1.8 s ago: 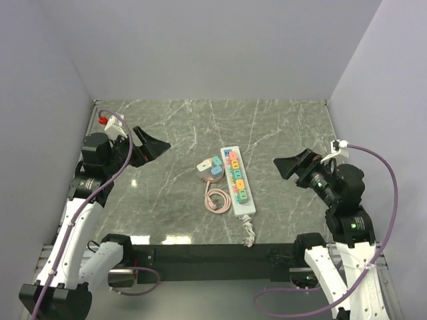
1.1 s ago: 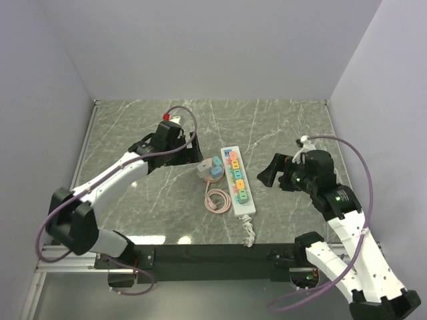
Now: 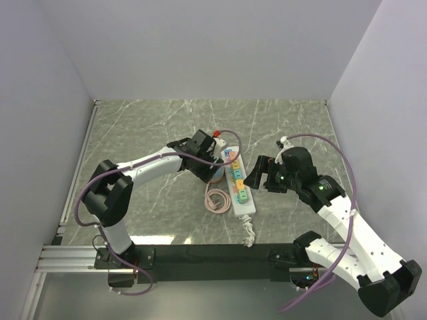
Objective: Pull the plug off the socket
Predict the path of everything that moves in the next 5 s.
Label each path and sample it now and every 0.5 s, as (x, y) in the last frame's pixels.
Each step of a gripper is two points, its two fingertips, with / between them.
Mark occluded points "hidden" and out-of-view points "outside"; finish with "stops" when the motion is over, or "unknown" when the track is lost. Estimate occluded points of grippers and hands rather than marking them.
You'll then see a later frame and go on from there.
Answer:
light teal plug: hidden (216, 164) (200, 163) (187, 164) (177, 162) (175, 162) (173, 165) (173, 167) (175, 166) (175, 164) (184, 162)
blue plug: (217, 172) (216, 174) (203, 174) (193, 172) (185, 166) (182, 165) (181, 167) (182, 169) (183, 169) (183, 166) (192, 164)
round pink socket with cord: (212, 173) (211, 175) (199, 175) (189, 177) (182, 172) (180, 172) (178, 175) (179, 178) (181, 178) (180, 177) (190, 176)
robot's left gripper: (198, 168)/(210, 179) (198, 173)/(204, 178) (184, 172)/(191, 175) (177, 182)/(185, 182) (175, 178)/(181, 174) (174, 180)/(180, 176) (173, 182)/(179, 178) (174, 185)/(180, 181) (176, 183)/(182, 179) (174, 180)/(180, 176) (168, 162)/(173, 157)
robot's right gripper: (244, 181)/(262, 184) (237, 179)/(253, 182) (217, 177)/(232, 180) (200, 183)/(214, 184) (195, 173)/(211, 178) (187, 165)/(204, 167) (184, 178)/(199, 179) (187, 180)/(193, 181) (187, 179)/(193, 181) (187, 175)/(195, 177) (198, 174)/(204, 175)

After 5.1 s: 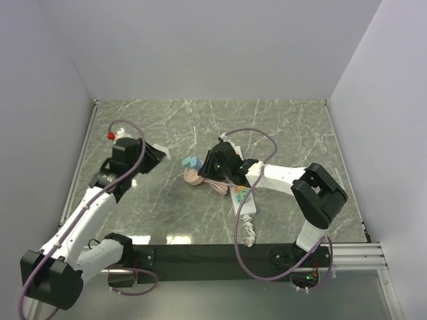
white plug adapter: (161, 151) (134, 144) (125, 139) (124, 139) hidden (124, 139) stops
light teal plug: (187, 162) (188, 170) (188, 173) (188, 171) (186, 177) (189, 183) hidden hidden hidden hidden (135, 138)
blue plug: (195, 163) (197, 171) (197, 173) (197, 171) (195, 175) (196, 180) (198, 182) (198, 182) (198, 181) (200, 183) (201, 188)
round pink socket with cord: (193, 175) (197, 183) (199, 185) (199, 183) (197, 187) (199, 193) (199, 196) (199, 196) (197, 195) (195, 196) (194, 197)
robot's left gripper: (158, 158)/(163, 153) (128, 155)/(131, 149) (123, 140)/(126, 133) (122, 153)/(128, 136) (157, 166)/(170, 159) (175, 174)/(188, 177) (183, 182)/(194, 189) (190, 186)/(194, 189) (186, 182)/(191, 185) (191, 174)/(196, 177) (145, 139)/(151, 137)
robot's right gripper: (200, 173)/(206, 174) (204, 180)/(209, 181) (205, 181)/(210, 182) (205, 178)/(211, 179) (203, 182)/(208, 183) (203, 180)/(208, 181) (205, 185)/(209, 186) (208, 188)/(212, 188) (207, 187)/(211, 187) (212, 185)/(212, 185) (211, 178)/(211, 178)

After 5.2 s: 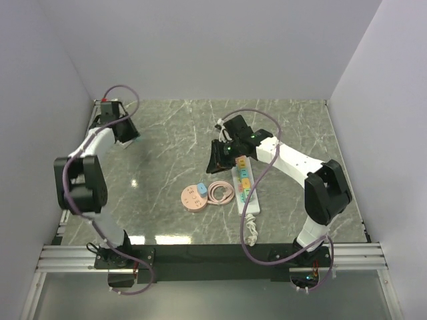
light teal plug: (135, 138) (126, 145) hidden hidden (125, 145) (125, 145) (125, 145) (125, 145) hidden hidden hidden
blue plug: (202, 189) (202, 189) (202, 189) (202, 189) (202, 189) (204, 185) hidden hidden (180, 155) (153, 164) hidden
round pink socket with cord: (194, 198) (194, 198) (194, 198) (194, 198) (193, 197) (197, 193) (198, 191) stops
robot's left gripper: (133, 137)/(138, 134) (124, 143)/(127, 138) (122, 154)/(132, 139) (169, 170)/(169, 170) (193, 186)/(193, 186) (197, 191)/(197, 191) (203, 187)/(203, 187) (194, 171)/(195, 171) (146, 152)/(160, 140) (143, 172)/(158, 159) (154, 171)/(155, 170)
robot's right gripper: (207, 172)/(210, 172) (200, 176)/(213, 174) (196, 188)/(210, 182) (201, 192)/(205, 190) (200, 191)/(205, 189) (200, 188)/(206, 186) (199, 180)/(206, 178) (218, 161)/(225, 161) (175, 154)/(179, 156) (149, 157)/(159, 161) (170, 164)/(179, 168)

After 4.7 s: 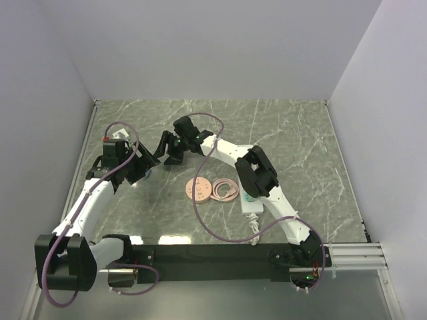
blue plug: (146, 172) hidden hidden (122, 173) stops
round pink socket with cord: (199, 190) (199, 190) (199, 190) (199, 190) (197, 188) (195, 186) (195, 183) (199, 177) (233, 119) (294, 138) (312, 154)
robot's left gripper: (145, 174)/(159, 161) (157, 175)/(157, 175) (141, 168)/(141, 168) (127, 158)/(127, 158) (139, 157)/(139, 157) (140, 161)/(140, 161) (141, 163)/(141, 163) (141, 164)/(141, 164) (142, 164)/(142, 164) (159, 167)/(159, 167) (163, 166)/(163, 166)
robot's right gripper: (153, 158)/(164, 164) (183, 153)/(187, 154) (200, 165)/(205, 166) (207, 185)/(223, 184) (206, 201)/(217, 195) (207, 196)/(212, 193) (203, 196)/(212, 190) (210, 191)/(210, 191) (234, 133)/(235, 133) (294, 154)/(295, 154) (310, 167)/(312, 168)

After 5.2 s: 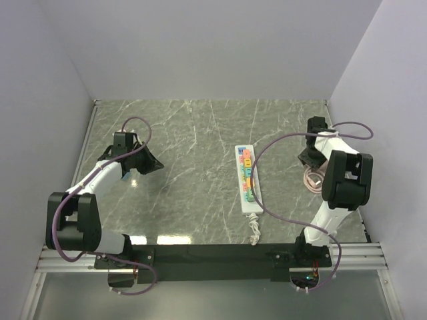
white power strip: (249, 179) (249, 179) (248, 179) (218, 185) (208, 191) (210, 191) (215, 186) (224, 177) stops
dark teal USB plug: (249, 173) (249, 173) (248, 173) (218, 179) (207, 186) (208, 186) (213, 181) (222, 171) stops
robot's left gripper: (163, 166)/(163, 166) (164, 166)/(164, 166) (166, 168)/(166, 168) (167, 171)/(167, 171) (180, 165)/(190, 157) (186, 177)/(197, 169) (202, 164)/(205, 162) (215, 154)/(219, 152) (216, 154)/(221, 152) (216, 153)/(222, 152) (198, 158)/(209, 154)
robot's right gripper: (306, 165)/(313, 171) (289, 162)/(289, 162) (259, 183)/(259, 183) (227, 181)/(227, 181) (221, 185)/(230, 186) (225, 180)/(235, 181) (226, 182)/(235, 183) (228, 175)/(241, 176) (220, 170)/(232, 169) (220, 171)/(228, 171) (218, 171)/(224, 171)

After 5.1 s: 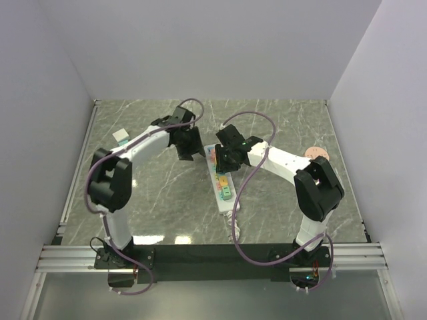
white power strip: (222, 178) (222, 178) (224, 178) (231, 177) stops
dark teal USB plug: (221, 171) (221, 171) (223, 171) (231, 169) (235, 162) (233, 154) (195, 170) (188, 176) (191, 176) stops
robot's left gripper: (194, 159)/(205, 155) (207, 168)/(211, 166) (218, 173)/(218, 173) (227, 174)/(227, 174) (229, 172)/(229, 172) (206, 140)/(207, 140) (173, 161)/(173, 161) (177, 160)/(177, 160) (204, 170)/(204, 169) (224, 176)/(224, 176) (231, 183)/(231, 183)
robot's right gripper: (218, 171)/(224, 171) (218, 171)/(224, 171) (220, 171)/(226, 171) (229, 171)/(234, 170) (238, 157)/(245, 158) (233, 148)/(238, 149) (184, 171)/(189, 172) (189, 168)/(202, 169) (224, 164)/(239, 165) (230, 181)/(240, 181) (232, 181)/(238, 181)

